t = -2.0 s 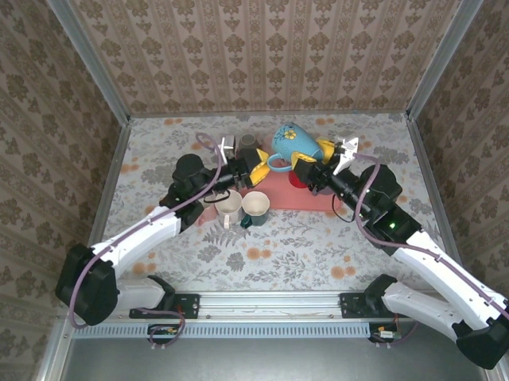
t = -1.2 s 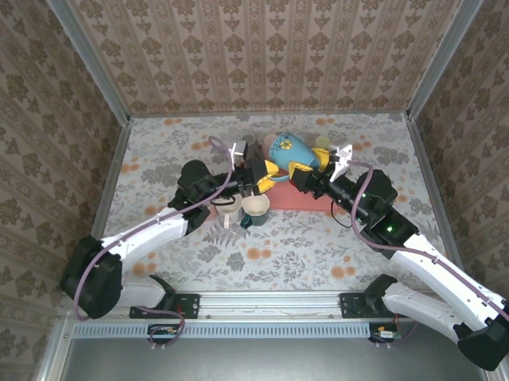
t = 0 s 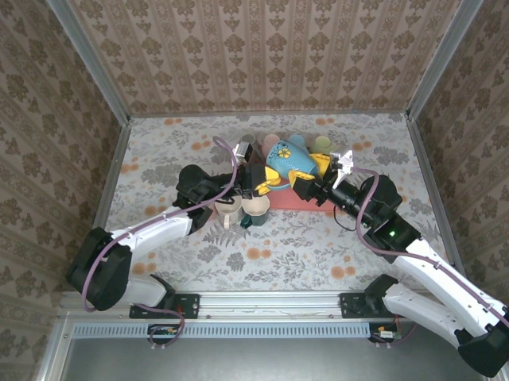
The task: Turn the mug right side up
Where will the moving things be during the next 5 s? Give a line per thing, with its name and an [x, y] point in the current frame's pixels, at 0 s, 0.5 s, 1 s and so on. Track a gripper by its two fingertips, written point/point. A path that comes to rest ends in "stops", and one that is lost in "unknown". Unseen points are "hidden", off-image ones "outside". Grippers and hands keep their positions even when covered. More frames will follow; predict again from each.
blue floral mug: [290, 162] [290, 161] [288, 164] [295, 195] [297, 207] [289, 212] stops
robot's left gripper: [279, 179]/[277, 175] [277, 175]/[276, 174] [268, 175]/[269, 175] [287, 212]/[290, 214] [287, 216]/[291, 217] [280, 218]/[283, 219] [279, 218]/[282, 219] [277, 218]/[282, 219] [273, 217]/[281, 220] [271, 219]/[282, 223] [273, 211]/[284, 217]
robot's right gripper: [292, 171]/[306, 159] [292, 170]/[306, 158] [310, 165]/[337, 155] [346, 153]/[380, 155] [354, 155]/[388, 161] [353, 161]/[387, 166] [352, 161]/[386, 166] [350, 161]/[385, 165] [348, 160]/[383, 164] [346, 160]/[380, 163] [339, 162]/[373, 163]

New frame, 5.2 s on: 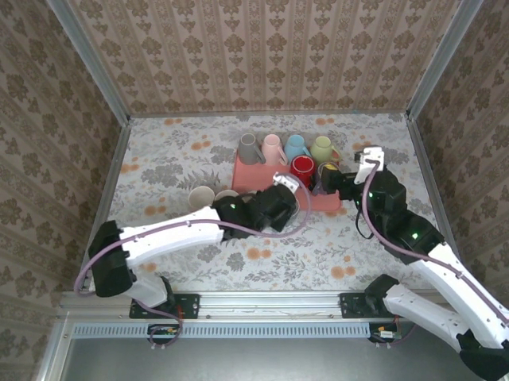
purple mug: [326, 179] [326, 179] [326, 179] [326, 179] [326, 179] [326, 179] [323, 153] [321, 136] [320, 133] [313, 134] [305, 139]
robot's left gripper: [275, 199]/[287, 207] [223, 166]/[237, 168] [225, 177]/[238, 179] [226, 176]/[240, 178] [226, 176]/[239, 178] [225, 176]/[238, 178] [233, 176]/[249, 178] [271, 157]/[281, 157] [294, 155]/[293, 155] [297, 158]/[297, 158] [301, 157]/[301, 157]
robot's right gripper: [329, 165]/[361, 162] [294, 154]/[322, 146] [310, 160]/[339, 159] [326, 162]/[349, 179] [321, 165]/[340, 184] [323, 166]/[338, 182] [327, 146]/[340, 162] [330, 129]/[338, 139] [331, 130]/[334, 137] [326, 131]/[326, 139] [319, 133]/[319, 139]

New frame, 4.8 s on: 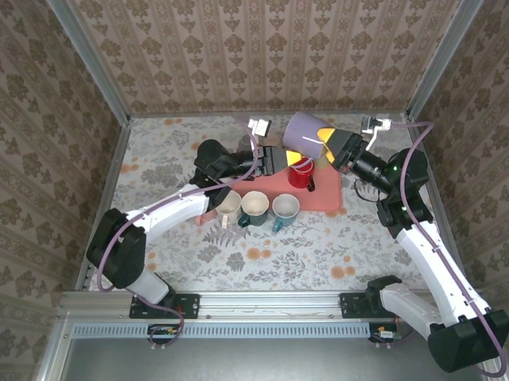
purple mug: [306, 137] [303, 144] [335, 201] [321, 220] [317, 215] [318, 214] [318, 214] [315, 215] stops
robot's left gripper: [301, 157]/[300, 157] [294, 164]/[295, 165] [317, 212]/[319, 215] [306, 229]/[309, 232] [303, 222]/[306, 224] [303, 219]/[308, 224] [301, 220]/[309, 226] [302, 223]/[305, 225] [301, 224]/[304, 226] [300, 224]/[307, 230] [300, 221]/[308, 228]
robot's right gripper: [319, 133]/[318, 141] [325, 139]/[334, 149] [379, 149]/[408, 165] [383, 155]/[413, 171] [380, 160]/[410, 176] [377, 161]/[407, 176] [375, 160]/[405, 175] [374, 160]/[404, 175] [374, 160]/[404, 174] [373, 160]/[404, 174] [368, 161]/[399, 172]

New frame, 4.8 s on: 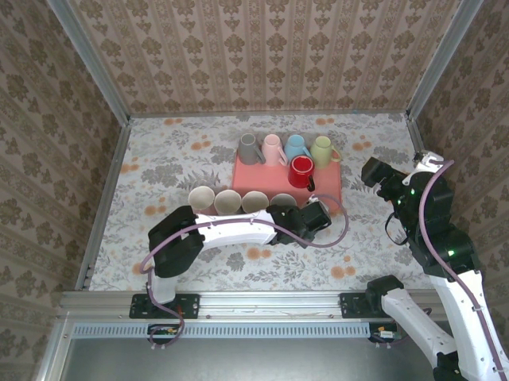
red mug: [301, 172] [301, 172] [301, 172] [301, 172] [301, 172] [303, 170] [303, 158] [300, 141] [296, 137] [288, 141] [283, 145]
robot's left gripper: [300, 223]/[308, 229] [300, 207]/[308, 215] [247, 177]/[260, 185] [239, 182]/[254, 194] [242, 184]/[256, 196] [241, 183]/[254, 194] [241, 181]/[255, 192] [257, 174]/[267, 177] [276, 165]/[276, 166] stops
robot's right gripper: [373, 160]/[404, 174] [350, 159]/[380, 164] [293, 170]/[321, 163] [292, 172]/[319, 164] [292, 176]/[317, 169] [294, 175]/[314, 170] [299, 150]/[323, 150] [294, 140]/[306, 150] [294, 134]/[296, 143] [284, 140]/[286, 149] [281, 144]/[284, 151]

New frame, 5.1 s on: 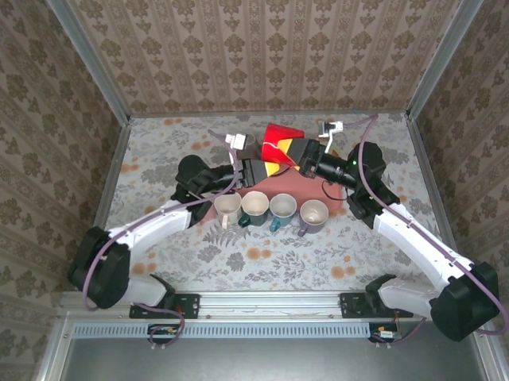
red mug: [282, 145] [273, 190] [231, 241] [223, 242] [215, 243] stops
robot's left gripper: [278, 166]/[278, 167] [262, 207]/[264, 210] [218, 256]/[221, 258] [204, 269]/[208, 271] [206, 260]/[210, 260] [198, 261]/[212, 264] [197, 252]/[212, 255] [208, 198]/[223, 198] [213, 175]/[227, 176] [205, 174]/[220, 176] [203, 173]/[219, 174]
robot's right gripper: [280, 145]/[282, 152] [301, 148]/[315, 151] [301, 154]/[323, 156] [298, 156]/[321, 157] [296, 157]/[318, 157] [294, 157]/[316, 158] [293, 157]/[315, 158] [286, 155]/[313, 158] [307, 152]/[332, 152] [255, 147]/[276, 138] [246, 151]/[265, 142]

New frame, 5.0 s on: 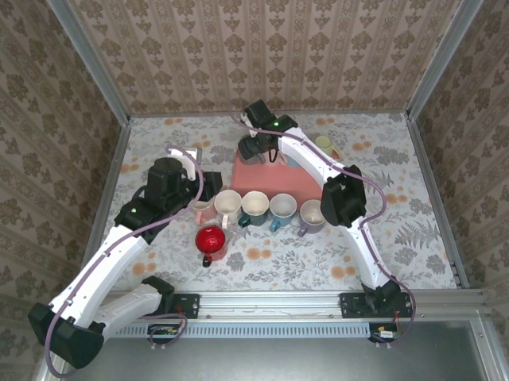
grey mug: [250, 150] [250, 150] [250, 150] [250, 150] [248, 152] [247, 152] [247, 152] [248, 152] [248, 152] [251, 145] [258, 126]
robot's right gripper: [246, 151]/[265, 142] [241, 151]/[260, 141] [241, 154]/[260, 145] [238, 154]/[258, 145] [237, 163]/[255, 154] [241, 160]/[258, 154] [243, 156]/[259, 153] [249, 160]/[256, 158] [252, 159]/[254, 159] [257, 160]/[259, 159] [261, 137]/[263, 137]

